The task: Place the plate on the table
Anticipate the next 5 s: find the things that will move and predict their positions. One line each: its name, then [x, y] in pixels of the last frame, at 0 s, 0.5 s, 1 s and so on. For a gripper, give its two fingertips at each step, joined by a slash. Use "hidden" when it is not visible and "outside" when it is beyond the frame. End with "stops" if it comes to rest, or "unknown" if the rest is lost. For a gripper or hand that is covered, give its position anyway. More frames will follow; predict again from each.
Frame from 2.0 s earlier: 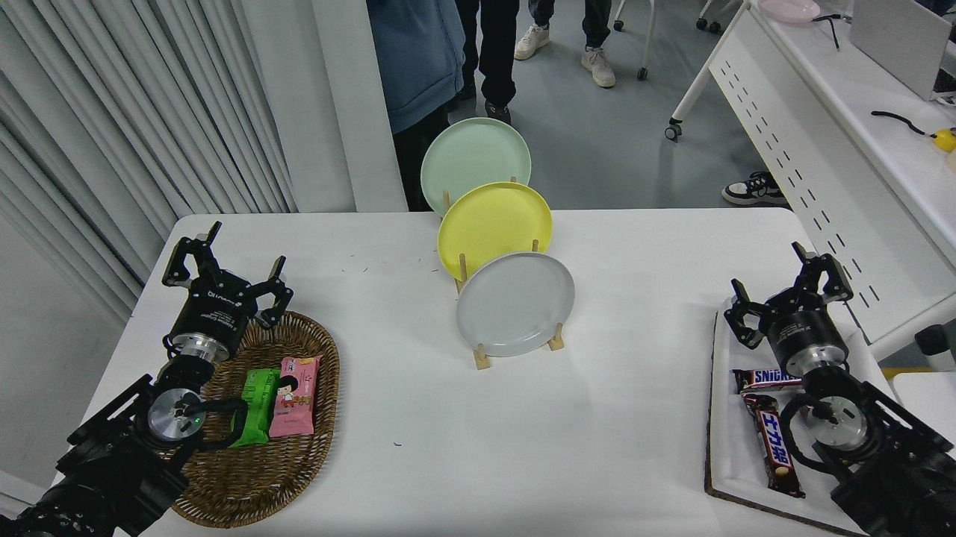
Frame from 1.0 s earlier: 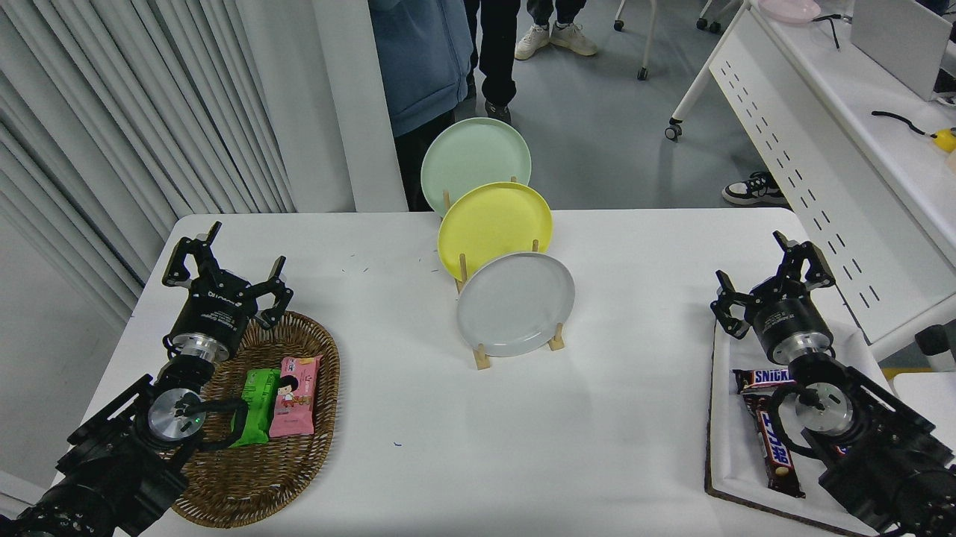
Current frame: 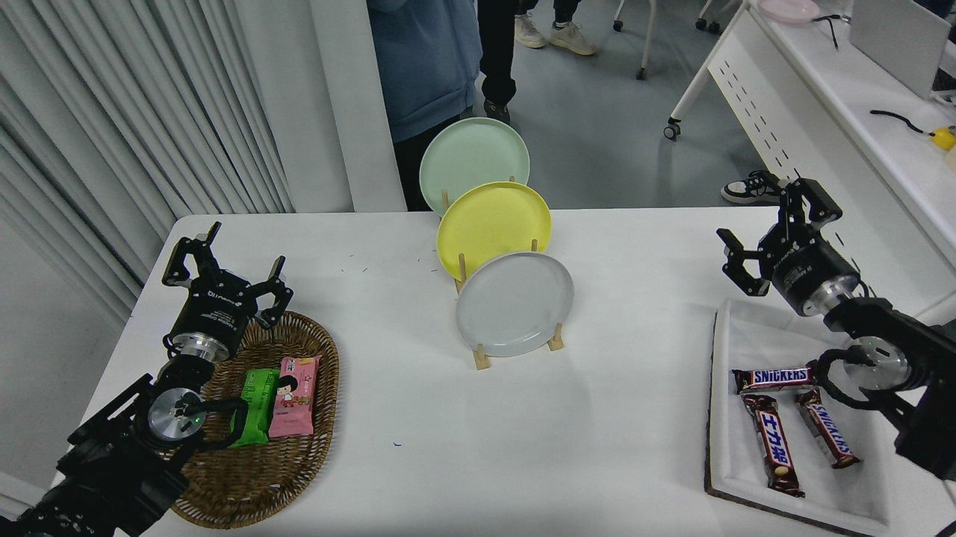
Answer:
robot's right gripper: [773, 173]/[731, 223] [705, 186]/[685, 245] [693, 164]/[674, 230] [666, 164]/[649, 230] [629, 195]/[618, 260] [587, 199]/[584, 263] [559, 205]/[556, 269] [545, 203]/[540, 267] [540, 208]/[533, 271] [540, 210]/[532, 268] [542, 208]/[536, 263]

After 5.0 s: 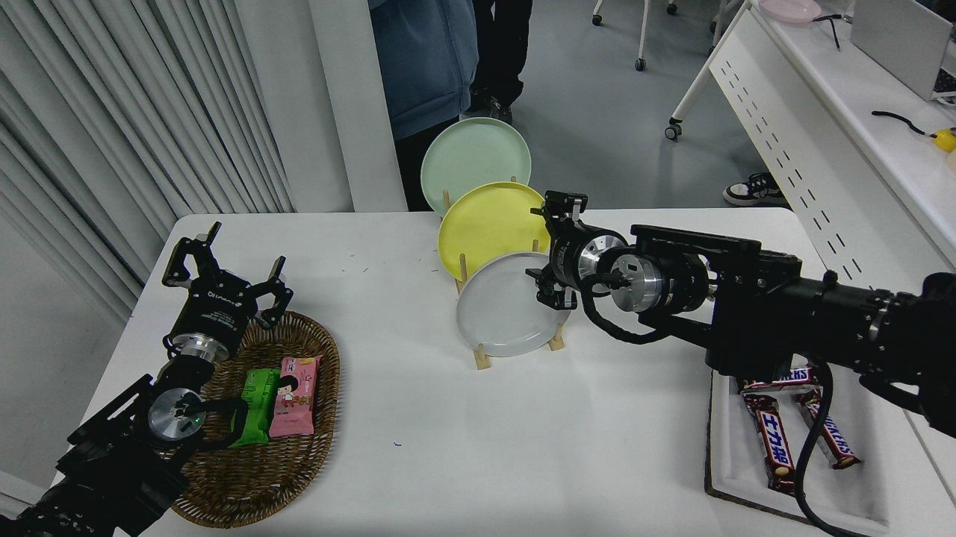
grey plate: [515, 304] [515, 304] [515, 304] [515, 304] [515, 304] [515, 304] [515, 304] [517, 303] [512, 306] [512, 278] [499, 242]
robot's right gripper: [542, 208]/[536, 263] [530, 213]/[525, 267] [530, 214]/[526, 255] [531, 221]/[528, 252] [530, 227]/[528, 249] [529, 232]/[527, 248] [531, 234]/[530, 243] [532, 243]/[532, 243] [527, 245]/[527, 245] [529, 212]/[529, 212] [520, 166]/[520, 166]

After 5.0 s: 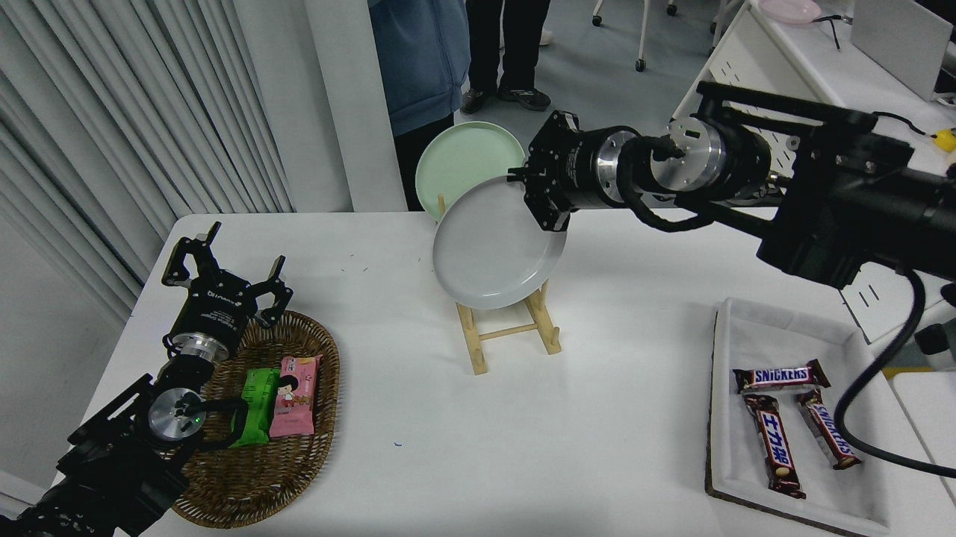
grey plate: [499, 243] [489, 206] [461, 247] [451, 341] [481, 427] [461, 432] [453, 451] [459, 459] [463, 457] [456, 461] [456, 461]
robot's right gripper: [520, 167]/[520, 167] [519, 129]/[519, 129] [502, 174]/[502, 174] [494, 276]/[494, 276] [528, 373]/[528, 373] [513, 393]/[513, 393] [508, 415]/[508, 415] [515, 424]/[515, 424] [519, 424]/[519, 424] [539, 401]/[499, 432] [515, 383]/[479, 421]

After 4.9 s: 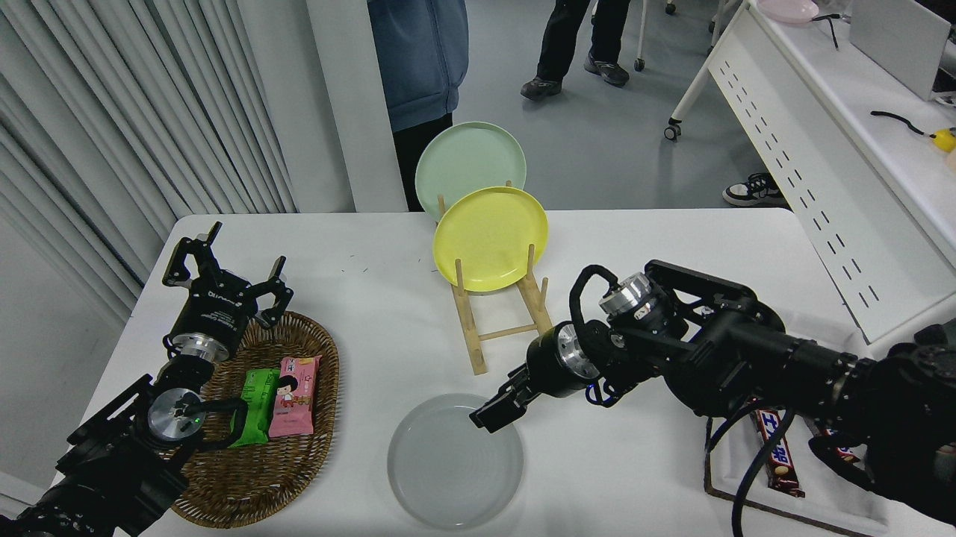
robot's right gripper: [519, 388]/[483, 425] [515, 329]/[482, 374] [528, 250]/[497, 301] [539, 124]/[508, 194] [647, 49]/[592, 109] [747, 81]/[684, 129] [753, 162]/[698, 205] [738, 179]/[682, 216] [738, 205]/[680, 237] [741, 218]/[683, 248] [715, 222]/[661, 256]

